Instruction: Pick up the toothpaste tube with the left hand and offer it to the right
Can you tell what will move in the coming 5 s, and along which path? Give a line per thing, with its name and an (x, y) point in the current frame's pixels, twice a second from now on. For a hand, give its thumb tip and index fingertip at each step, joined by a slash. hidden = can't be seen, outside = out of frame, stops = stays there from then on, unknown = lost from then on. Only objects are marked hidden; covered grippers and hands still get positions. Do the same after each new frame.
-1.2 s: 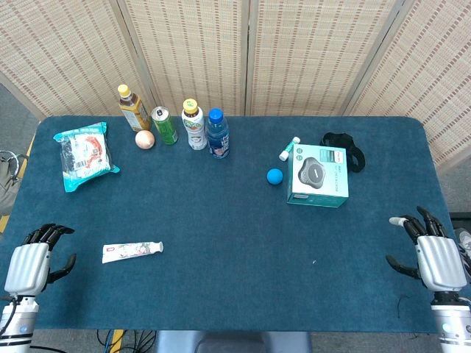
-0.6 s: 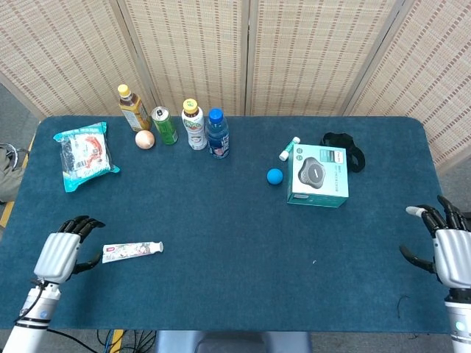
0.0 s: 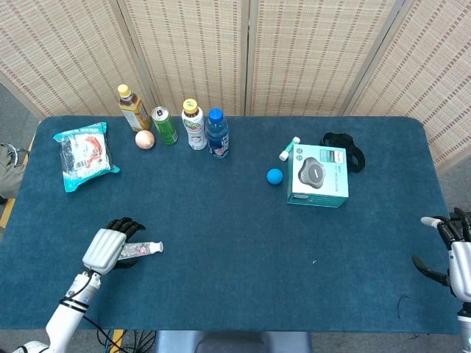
white toothpaste tube: (132, 251) (132, 251) (131, 246) (130, 241) (130, 238) (133, 236) (149, 230) (177, 234) (191, 238) (200, 241) (202, 242)
left robot hand: (138, 259)/(146, 229) (138, 258)/(144, 230) (134, 254)/(139, 230) (133, 249)/(137, 231) (134, 245)/(137, 229) (136, 241)/(137, 228) (151, 236)/(151, 224) (178, 240)/(177, 228) (192, 245)/(192, 231) (201, 248)/(202, 234) (203, 248)/(204, 233)
right robot hand: (413, 257)/(422, 220) (413, 259)/(423, 221) (413, 259)/(423, 222) (414, 259)/(424, 223) (414, 260)/(425, 223) (414, 259)/(425, 222) (393, 251)/(396, 213) (331, 246)/(320, 214) (285, 246)/(268, 223) (250, 246)/(230, 230) (236, 245)/(218, 231)

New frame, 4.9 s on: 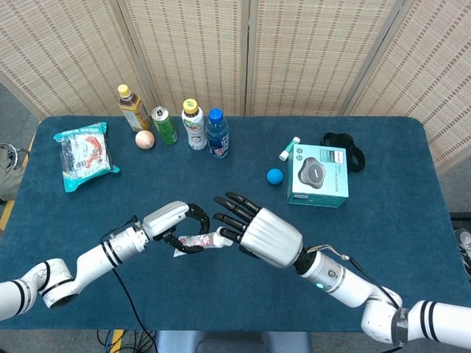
white toothpaste tube: (202, 242) (202, 243) (203, 244) (204, 244) (204, 243) (202, 241) (196, 235) (190, 230) (183, 229) (177, 230) (177, 224)
left robot hand: (203, 248)/(204, 233) (204, 249)/(205, 235) (204, 250)/(205, 235) (205, 250)/(206, 235) (206, 249)/(205, 233) (205, 247)/(204, 230) (201, 240)/(198, 224) (195, 235)/(191, 221) (186, 234)/(182, 223) (178, 234)/(177, 223) (165, 227)/(170, 215)
right robot hand: (238, 245)/(219, 232) (229, 245)/(213, 230) (227, 245)/(214, 231) (225, 243)/(214, 230) (224, 240)/(214, 227) (224, 235)/(215, 222) (225, 229)/(218, 218) (236, 222)/(230, 210) (259, 211)/(251, 197) (282, 208)/(274, 191) (298, 207)/(292, 189)

